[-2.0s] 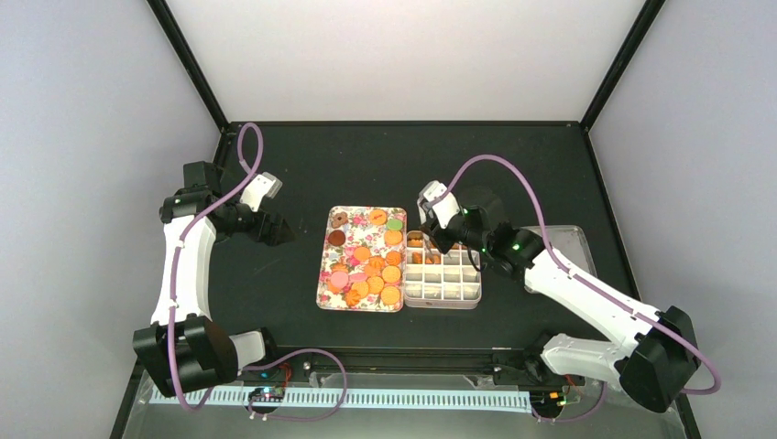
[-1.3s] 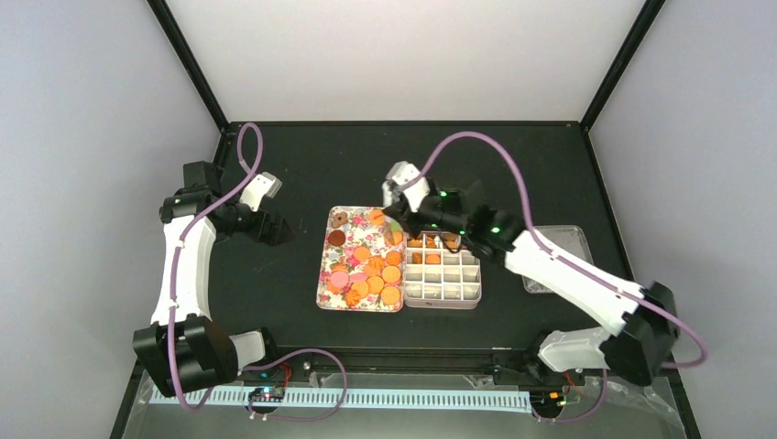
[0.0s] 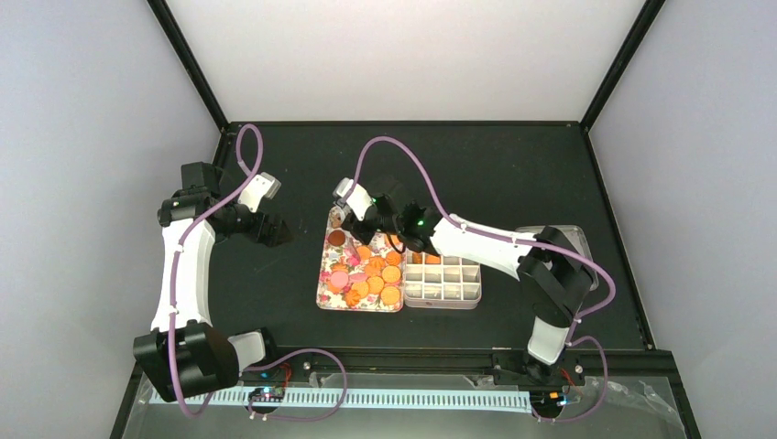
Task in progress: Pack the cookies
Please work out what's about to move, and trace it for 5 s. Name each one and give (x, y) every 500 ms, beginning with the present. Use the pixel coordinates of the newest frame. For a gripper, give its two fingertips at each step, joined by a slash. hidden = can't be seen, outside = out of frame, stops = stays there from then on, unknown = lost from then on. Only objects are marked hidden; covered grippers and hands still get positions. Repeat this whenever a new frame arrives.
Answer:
metal tongs: (347, 232) (392, 219) (427, 219) (440, 225) (446, 229) (424, 222) (389, 219) (370, 235) (369, 232) (370, 225) (370, 223)
round orange cookie: (363, 252) (398, 241) (429, 241) (443, 250) (449, 257) stops
robot's right gripper: (336, 219)/(341, 211) (373, 192)/(380, 183) (428, 212)/(437, 205) (434, 214)/(443, 207) (432, 219)/(444, 209) (429, 209)/(440, 199) (366, 217)/(374, 206) (355, 226)/(362, 215) (354, 222)/(360, 213) (357, 210)/(362, 203) (357, 208)/(362, 200)

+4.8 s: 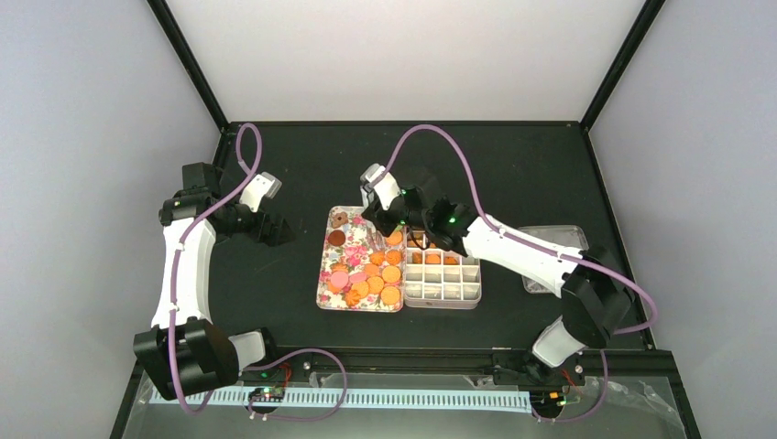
metal tongs: (370, 221) (370, 225) (367, 232) (368, 227) (414, 203) (459, 224) (464, 229) stops
orange swirl cookie: (376, 258) (377, 258) (378, 257) (378, 253) (415, 227) (465, 252) (472, 257) stops
robot's right gripper: (358, 207)/(363, 201) (355, 213)/(362, 204) (353, 222)/(360, 212) (354, 215)/(360, 207) (402, 186)/(410, 178) (453, 207)/(463, 202) (455, 212)/(466, 206) (452, 209)/(466, 202) (456, 204)/(465, 200) stops

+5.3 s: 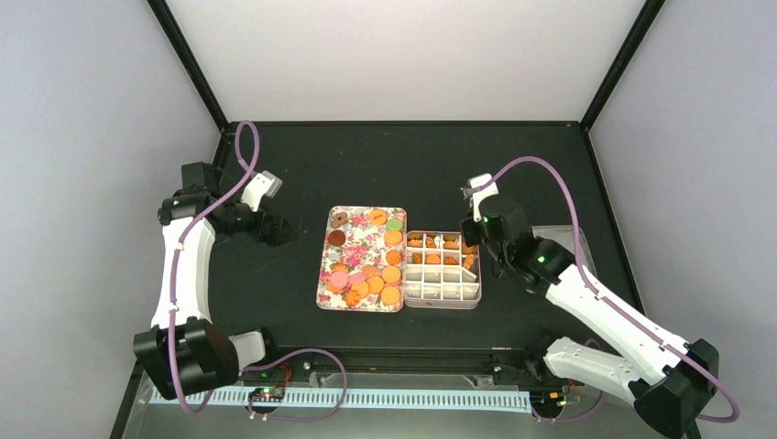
metal tongs: (467, 228) (473, 223) (468, 218) (408, 230) (368, 237) (371, 230) (375, 223) (390, 232) (407, 244) (408, 239) (399, 235)
round orange cookie: (370, 270) (370, 270) (370, 270) (370, 270) (372, 267) (376, 258) (381, 248) (397, 258) (416, 270) (415, 274) (413, 276)
robot's right gripper: (463, 205)/(470, 203) (468, 207)/(475, 205) (457, 199)/(464, 196) (370, 221)/(375, 216) (349, 228)/(356, 220) (350, 230)/(356, 222) (359, 216)/(364, 210) (398, 225)/(403, 219) (395, 238)/(399, 231) (395, 234)/(401, 226) (390, 221)/(395, 212)

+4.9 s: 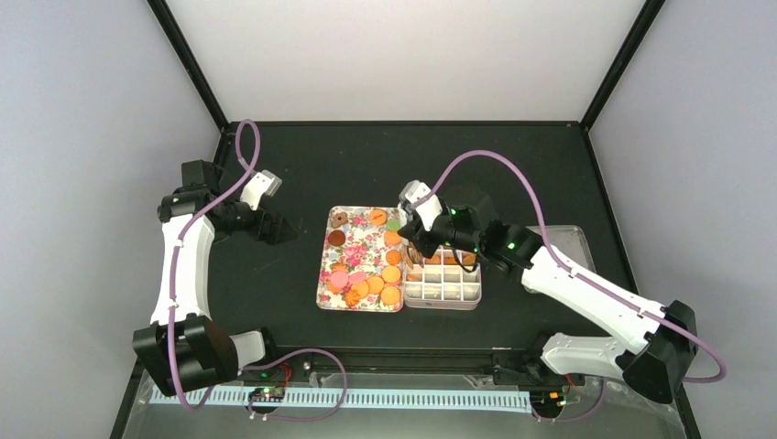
metal tongs: (407, 234) (359, 241) (336, 253) (336, 254) (346, 249) (356, 244) (359, 238) (362, 232) (364, 234) stops
round pink cookie: (357, 279) (357, 279) (357, 279) (359, 278) (367, 273) (374, 267) stops
robot's right gripper: (393, 225)/(398, 216) (335, 248)/(339, 237) (323, 246)/(328, 232) (325, 251)/(328, 238) (342, 241)/(346, 230) (344, 240)/(346, 232) (346, 228)/(350, 219) (350, 232)/(356, 219) (351, 235)/(357, 223) stops

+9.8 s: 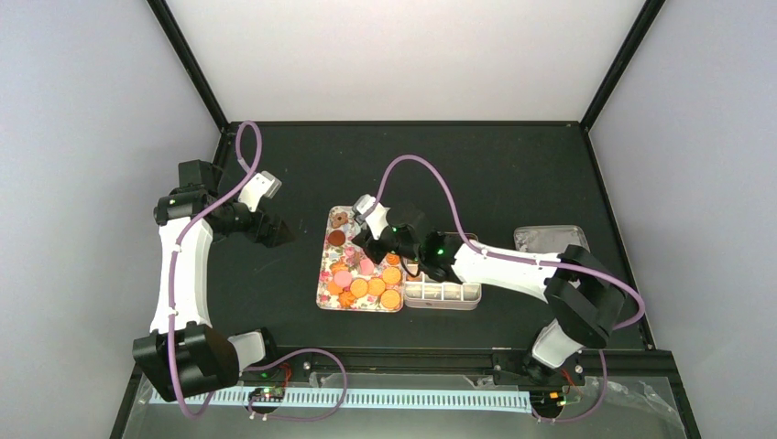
metal tongs: (358, 243) (370, 234) (404, 218) (430, 238) (427, 242) (431, 238) (438, 234) (439, 239) (441, 236) (438, 236) (435, 229)
round pink cookie: (367, 267) (377, 260) (406, 241) (433, 264) (432, 268) (433, 268) (435, 267) (435, 268) stops
robot's right gripper: (348, 233)/(354, 225) (355, 229)/(361, 220) (401, 208)/(409, 199) (419, 230)/(427, 222) (414, 236)/(426, 224) (419, 230)/(430, 219) (428, 224)/(435, 218) (429, 231)/(437, 223) (432, 225)/(440, 217) (429, 226)/(437, 217) (429, 233)/(436, 225)

